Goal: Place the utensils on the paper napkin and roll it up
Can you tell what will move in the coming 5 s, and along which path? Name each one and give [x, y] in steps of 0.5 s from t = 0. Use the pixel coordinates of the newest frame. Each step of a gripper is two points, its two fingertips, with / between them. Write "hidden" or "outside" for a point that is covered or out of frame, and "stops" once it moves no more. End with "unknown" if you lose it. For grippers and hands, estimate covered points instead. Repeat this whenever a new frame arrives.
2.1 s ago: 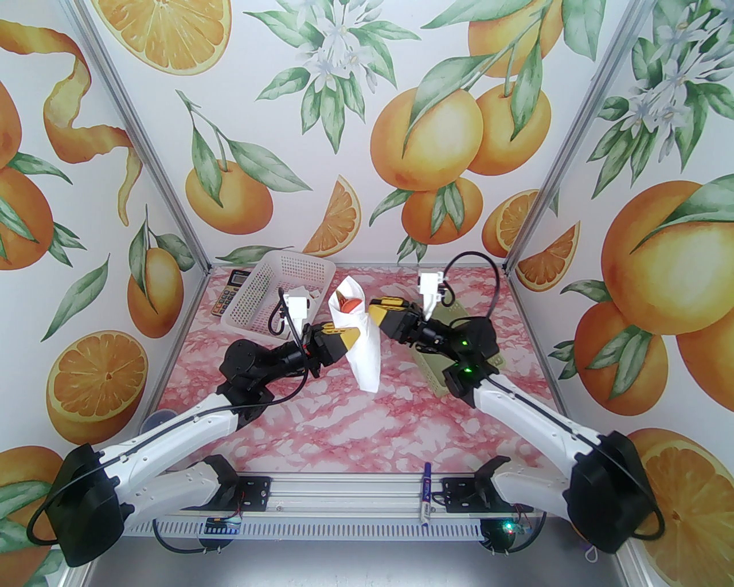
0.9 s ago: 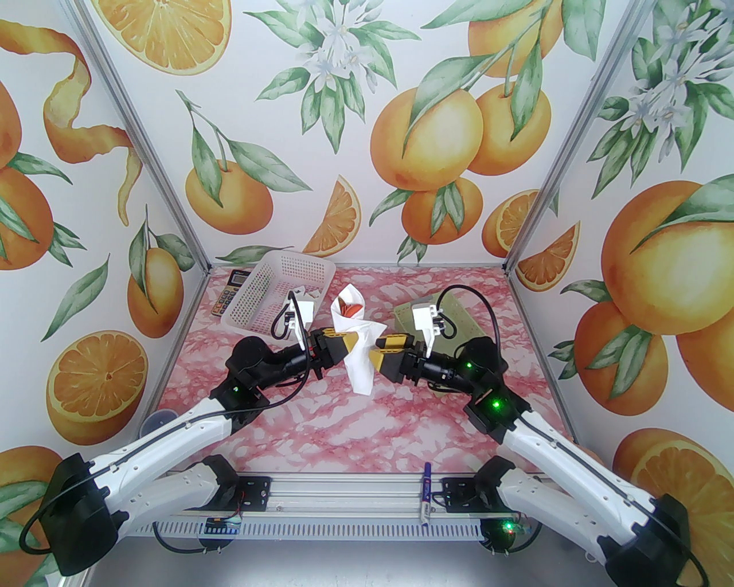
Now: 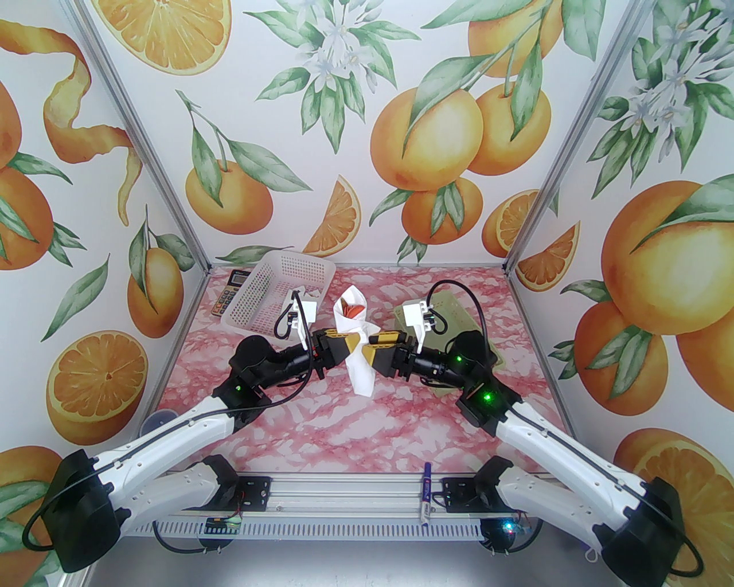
right gripper: [361, 347]/[368, 337] [366, 361]/[373, 350] [364, 366]/[370, 355] [358, 361]/[364, 353] [353, 357]/[359, 352] [355, 357]/[360, 352] [356, 357]/[361, 353] [358, 357]/[362, 353] [364, 360]/[369, 353] [371, 363]/[376, 352] [373, 357]/[377, 347]

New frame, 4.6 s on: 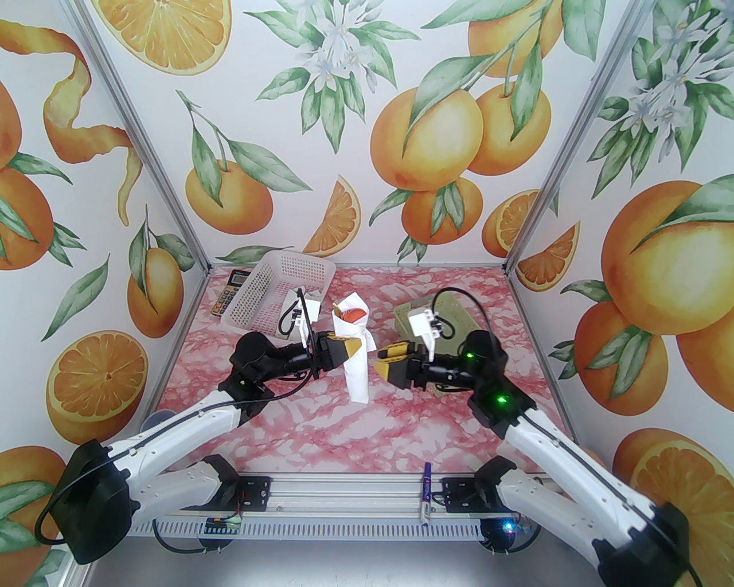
right gripper: [373, 363]/[377, 352] [373, 356]/[376, 346] [371, 343]/[374, 338] [368, 336]/[371, 332] [366, 331]/[368, 326] [365, 325]/[367, 320] [377, 320]/[380, 313] [397, 329]/[403, 323] [369, 362]/[375, 355] [360, 362]/[366, 356] [354, 359]/[360, 354]

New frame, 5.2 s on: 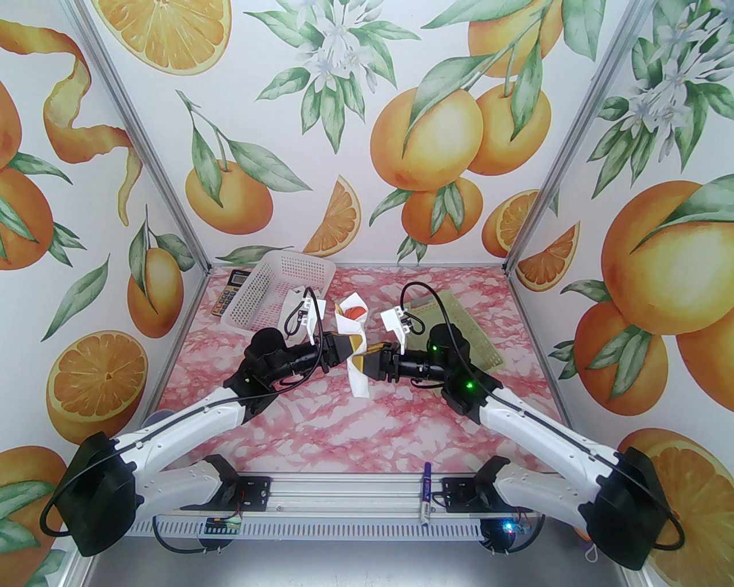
left gripper: [362, 337]/[358, 335] [362, 339]/[357, 334] [362, 342]/[356, 335] [363, 351]/[357, 339] [364, 353]/[360, 339] [364, 347]/[359, 341] [364, 346]/[359, 343] [362, 343]/[357, 340] [360, 339]/[356, 337] stops
right gripper: [352, 358]/[358, 353] [354, 359]/[359, 354] [355, 361]/[359, 357] [349, 368]/[354, 363] [348, 369]/[353, 365] [350, 366]/[355, 361] [352, 367]/[356, 362] [352, 381]/[359, 369] [352, 393]/[361, 376] [350, 391]/[358, 382] [355, 401]/[366, 384]

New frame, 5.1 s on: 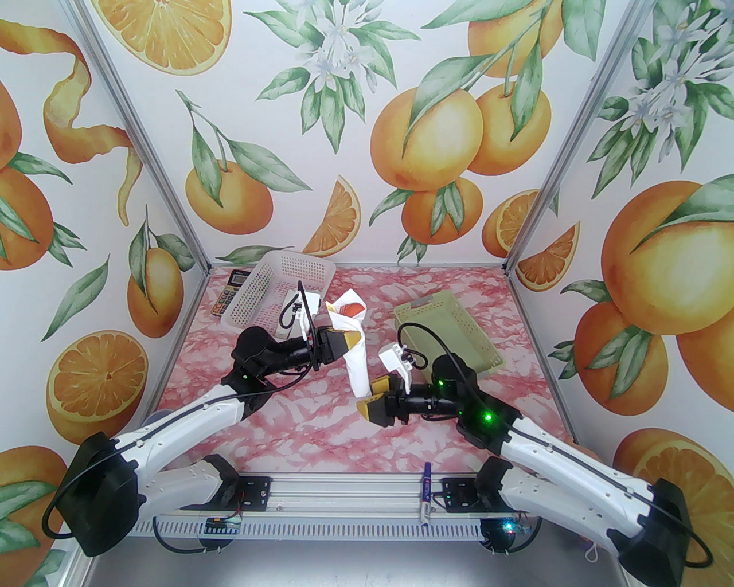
white napkin roll with utensils: [352, 339] [354, 339] [356, 340] [357, 341] [359, 342] [355, 344] [352, 345] [339, 334] [316, 315] [290, 293] [275, 284]
left gripper: [361, 334]/[357, 331] [364, 334]/[359, 331] [364, 335]/[359, 332] [365, 336]/[360, 333] [358, 340]/[352, 333] [355, 349]/[348, 339] [358, 352]/[353, 345] [346, 338]/[341, 335] [324, 318]/[319, 316] [298, 293]/[294, 291] [280, 282]/[278, 279]
right gripper: [357, 404]/[368, 384] [369, 375]/[374, 359] [363, 369]/[368, 357] [357, 362]/[361, 356] [354, 361]/[359, 356] [351, 363]/[356, 359] [349, 365]/[353, 360] [356, 367]/[361, 361] [368, 371]/[374, 362] [378, 377]/[385, 364] [382, 380]/[389, 368]

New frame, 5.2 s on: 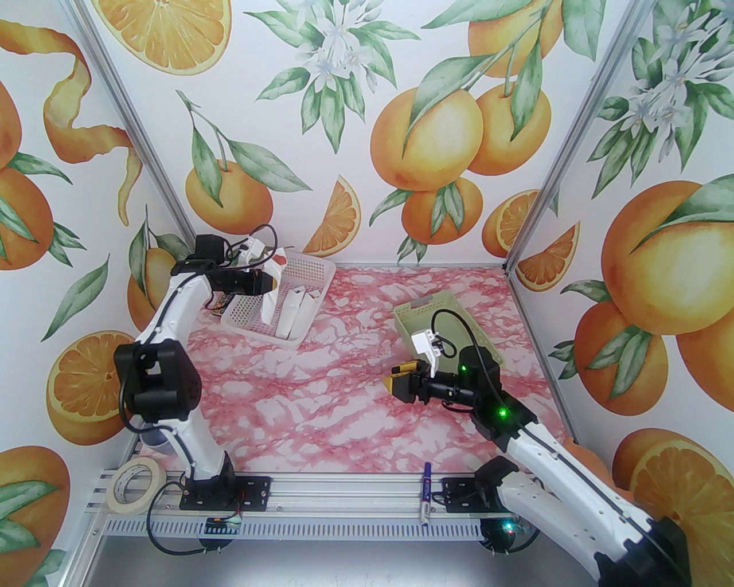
white napkin roll with utensils: [273, 284] [270, 294] [272, 304] [274, 310] stops
left gripper: [278, 282]/[275, 280] [275, 290]/[272, 287] [279, 299]/[274, 297] [280, 306]/[275, 304] [282, 305]/[275, 304] [281, 305]/[273, 303] [278, 302]/[270, 299] [275, 295]/[268, 291] [269, 283]/[262, 278] [260, 288]/[252, 279] [254, 306]/[243, 297]
right gripper: [383, 381]/[391, 369] [385, 378]/[393, 369] [385, 377]/[393, 368] [383, 376]/[391, 369] [382, 376]/[390, 369] [382, 375]/[390, 368] [382, 375]/[390, 368] [382, 376]/[390, 369] [386, 374]/[394, 367] [396, 366]/[405, 358] [407, 360]/[417, 353]

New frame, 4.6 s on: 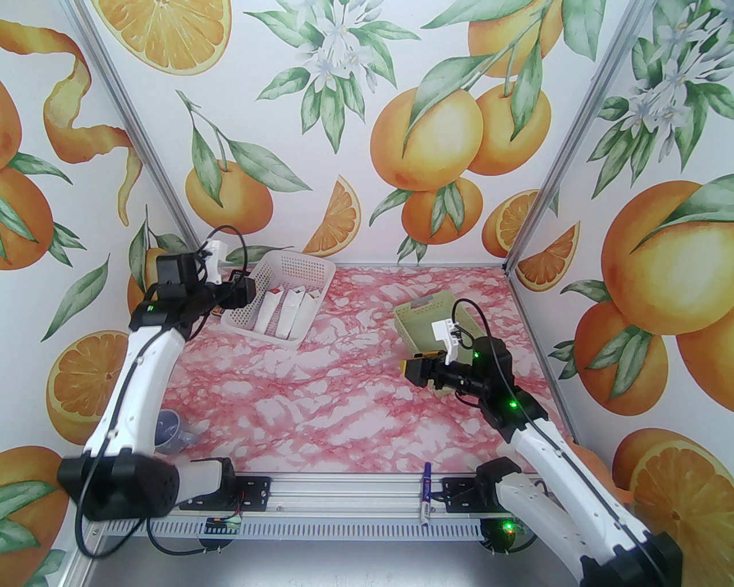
left gripper: [257, 289]/[249, 280] [252, 313]/[241, 304] [252, 342]/[242, 334] [247, 345]/[237, 337] [250, 345]/[241, 338] [250, 344]/[241, 338] [250, 344]/[241, 337] [250, 344]/[241, 337] [252, 343]/[243, 336] [261, 341]/[253, 335] [265, 339]/[257, 334]
right gripper: [399, 363]/[408, 355] [411, 359]/[421, 352] [431, 353]/[442, 346] [450, 349]/[459, 342] [447, 351]/[456, 344] [442, 346]/[450, 340] [436, 342]/[444, 336] [435, 331]/[443, 325] stops

